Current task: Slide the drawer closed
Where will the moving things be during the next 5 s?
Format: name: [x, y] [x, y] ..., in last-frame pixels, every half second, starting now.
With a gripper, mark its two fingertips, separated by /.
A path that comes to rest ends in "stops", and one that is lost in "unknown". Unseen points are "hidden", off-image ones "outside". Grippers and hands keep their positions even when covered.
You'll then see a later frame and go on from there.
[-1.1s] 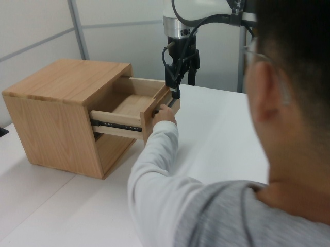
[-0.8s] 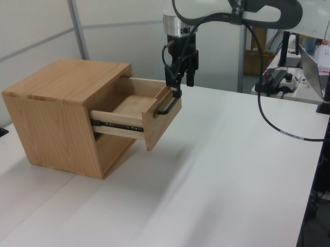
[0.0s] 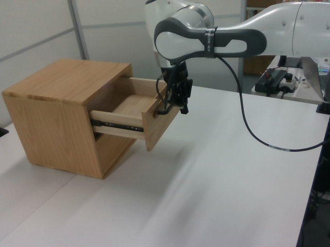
wooden drawer with black handle: [137, 110] [133, 109] [118, 105] [110, 103] stops
gripper: [181, 115]/[181, 115] [164, 110]/[164, 111] [138, 112]/[138, 112] [112, 108]/[112, 108] [127, 104]/[127, 104] [174, 96]/[174, 96] [181, 92]/[174, 99] [185, 86]/[172, 99] stops

